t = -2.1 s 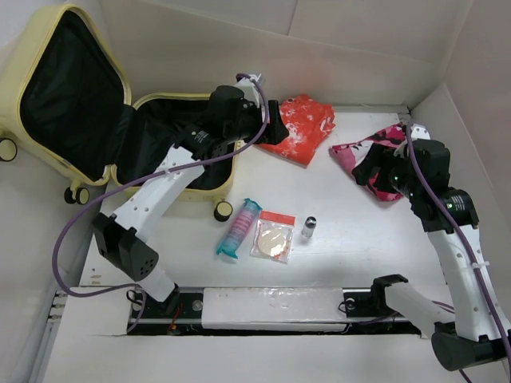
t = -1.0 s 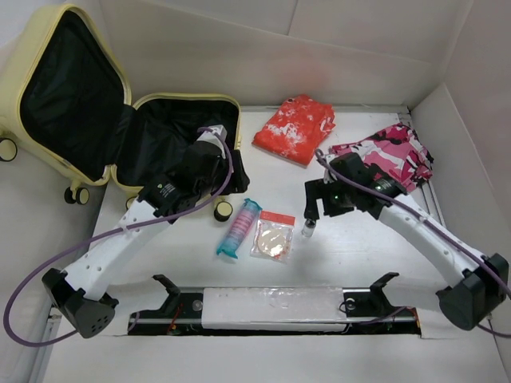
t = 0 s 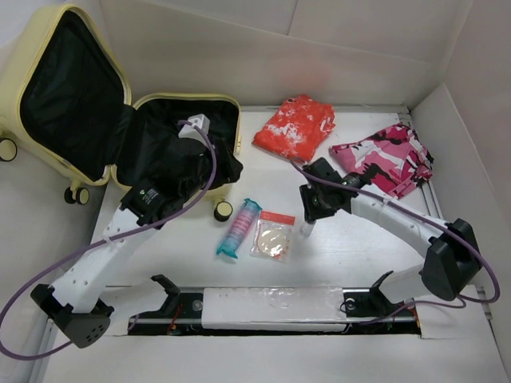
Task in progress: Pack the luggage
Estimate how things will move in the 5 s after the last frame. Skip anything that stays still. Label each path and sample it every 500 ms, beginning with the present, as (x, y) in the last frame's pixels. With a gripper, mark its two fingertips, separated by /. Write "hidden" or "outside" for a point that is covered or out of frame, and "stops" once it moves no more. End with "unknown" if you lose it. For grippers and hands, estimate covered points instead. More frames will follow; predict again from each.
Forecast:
small clear bottle with silver cap: (307, 226) (228, 153) (216, 161) (213, 171) stops
pink and teal tube packet: (239, 228) (239, 228) (239, 228) (239, 228) (239, 228) (239, 227) (247, 209) (202, 173) (182, 164) stops
robot's left gripper: (220, 168)/(241, 165) (197, 158)/(218, 153) (199, 209)/(223, 204) (218, 224)/(244, 222) (227, 226)/(249, 228) (232, 229)/(246, 231) (248, 206)/(260, 206) (192, 143)/(203, 140) (176, 155)/(198, 147) (254, 192)/(277, 196) (256, 236)/(270, 239)
robot's right gripper: (307, 218)/(315, 216) (231, 147)/(239, 146) (206, 166)/(222, 165) (237, 122)/(243, 122) (285, 190)/(300, 188) (292, 190)/(307, 187) (302, 182)/(318, 179) (304, 185)/(320, 181) (316, 191)/(332, 188) (327, 183)/(343, 182) (331, 190)/(347, 190)

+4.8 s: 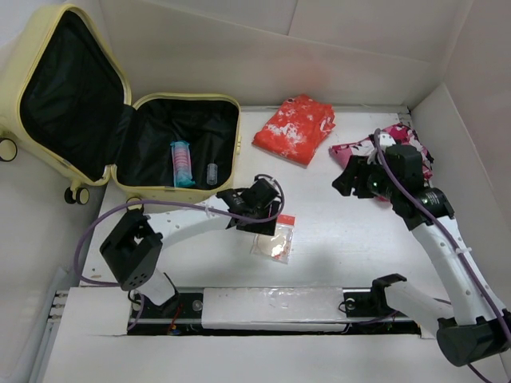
clear bag with beige puff: (273, 236) (275, 237) (250, 185) (201, 145) (182, 154) stops
red and white folded garment: (295, 129) (295, 129) (295, 129) (295, 129) (295, 129) (295, 129) (295, 129) (295, 129) (297, 129) (298, 129) (264, 124)
robot's left gripper: (253, 228)/(271, 232) (264, 239)/(268, 240) (272, 209)/(275, 209) (180, 150)/(184, 147) (216, 124)/(233, 117) (291, 147)/(304, 140) (284, 155)/(295, 141) (281, 158)/(289, 143) (282, 151)/(284, 147) (285, 144)/(287, 142) (247, 107)/(250, 106)
robot's right gripper: (333, 183)/(349, 183) (331, 191)/(347, 191) (331, 191)/(347, 191) (331, 192)/(346, 191) (332, 192)/(347, 192) (342, 196)/(353, 196) (338, 215)/(355, 213) (334, 221)/(351, 217) (337, 222)/(354, 217) (340, 217)/(357, 212) (335, 201)/(351, 197)

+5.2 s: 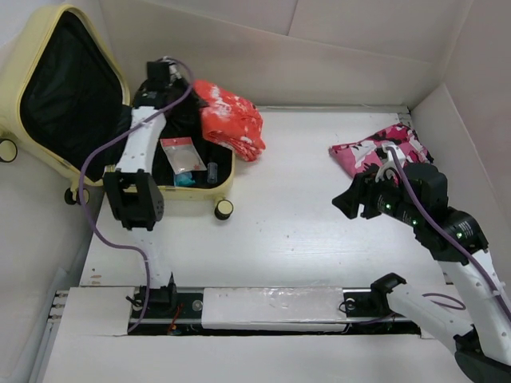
red and white folded garment: (228, 119) (196, 131) (186, 136) (184, 138) (182, 140) stops
pink camouflage folded garment: (385, 160) (385, 160) (385, 160) (385, 160) (385, 160) (385, 160) (381, 160) (366, 162) (350, 164) (321, 160) (210, 114)
robot's left gripper: (205, 106)/(207, 104) (160, 123)/(162, 121) (140, 143)/(156, 127) (289, 138)/(312, 136) (343, 196)/(364, 193) (356, 185)/(370, 175) (353, 178)/(354, 176) (298, 174)/(307, 168) (304, 176)/(314, 170) (298, 159)/(300, 158) (173, 106)/(175, 104)
robot's right gripper: (333, 199)/(350, 195) (332, 197)/(349, 193) (327, 189)/(348, 187) (363, 164)/(365, 164) (377, 155)/(392, 161) (369, 173)/(385, 177) (370, 180)/(385, 182) (360, 186)/(375, 187) (357, 180)/(372, 182) (355, 176)/(370, 177) (352, 173)/(367, 175)

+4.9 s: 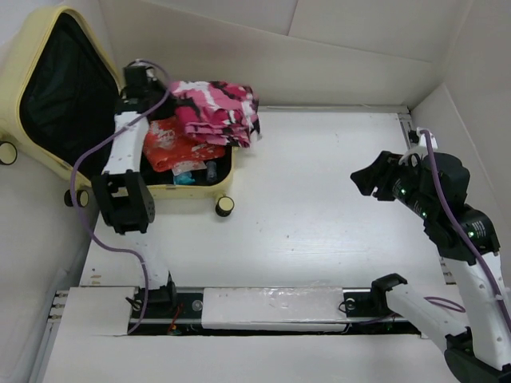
pink camouflage folded garment: (214, 113) (174, 129) (172, 132) (172, 132) (172, 132) (172, 132) (172, 132) (172, 132) hidden hidden hidden
pale yellow wheeled suitcase: (118, 118) (118, 118) (118, 118) (118, 118) (118, 118) (118, 118) (120, 117) (141, 119) (165, 131) (175, 136) (175, 136)
robot's left gripper: (181, 104)/(183, 102) (138, 132)/(141, 130) (107, 140)/(120, 120) (62, 188)/(79, 158) (53, 165)/(71, 140) (27, 162)/(40, 136) (39, 149)/(41, 145) (180, 126)/(184, 125) (224, 158)/(249, 152) (95, 105)/(108, 81) (111, 125)/(123, 99)
robot's right gripper: (353, 173)/(368, 174) (351, 175)/(366, 177) (338, 197)/(342, 197) (303, 221)/(311, 215) (295, 226)/(303, 218) (294, 227)/(303, 218) (295, 226)/(305, 217) (291, 224)/(301, 217) (294, 217)/(299, 215) (270, 178)/(287, 173) (233, 122)/(251, 126)

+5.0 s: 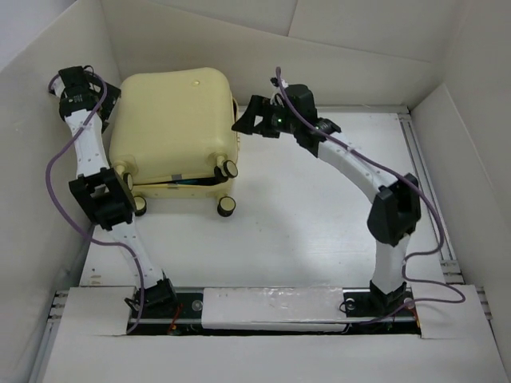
pale yellow wheeled suitcase: (175, 136) (176, 136) (214, 141) (256, 148) (287, 153) (283, 155) (266, 159) (257, 156) (257, 156) (254, 158) (252, 162)
robot's left gripper: (106, 122)/(118, 96) (119, 126)/(132, 104) (166, 148)/(185, 132) (219, 144)/(242, 130) (194, 103)/(213, 86) (216, 131)/(232, 117) (182, 162)/(200, 147) (173, 162)/(199, 147) (164, 121)/(181, 101) (196, 125)/(206, 110) (191, 154)/(199, 144)
robot's right gripper: (234, 127)/(253, 130) (227, 124)/(243, 130) (282, 153)/(298, 158) (341, 150)/(361, 157) (369, 173)/(369, 173) (339, 183)/(339, 183) (324, 153)/(324, 153) (290, 99)/(301, 101) (329, 170)/(348, 173) (328, 175)/(329, 175) (324, 147)/(324, 147)

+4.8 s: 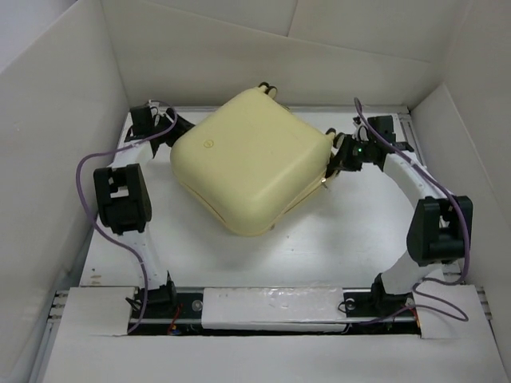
pale yellow wheeled suitcase: (252, 160) (252, 164) (253, 168) (251, 167) (248, 163) (246, 156) (243, 150) stops
robot's left gripper: (194, 139)/(201, 129) (177, 152)/(194, 135) (176, 161)/(195, 147) (174, 189)/(191, 180) (185, 164)/(199, 157) (197, 141)/(210, 134) (234, 161)/(235, 161) (216, 223)/(226, 220) (212, 224)/(223, 215) (213, 219)/(225, 209) (215, 216)/(224, 208)
robot's right gripper: (326, 166)/(327, 166) (316, 129)/(325, 132) (316, 163)/(328, 164) (310, 208)/(311, 208) (285, 219)/(287, 218) (284, 196)/(287, 195) (291, 190)/(291, 190) (295, 201)/(295, 201) (311, 208)/(316, 206) (303, 206)/(309, 203) (299, 200)/(305, 196)

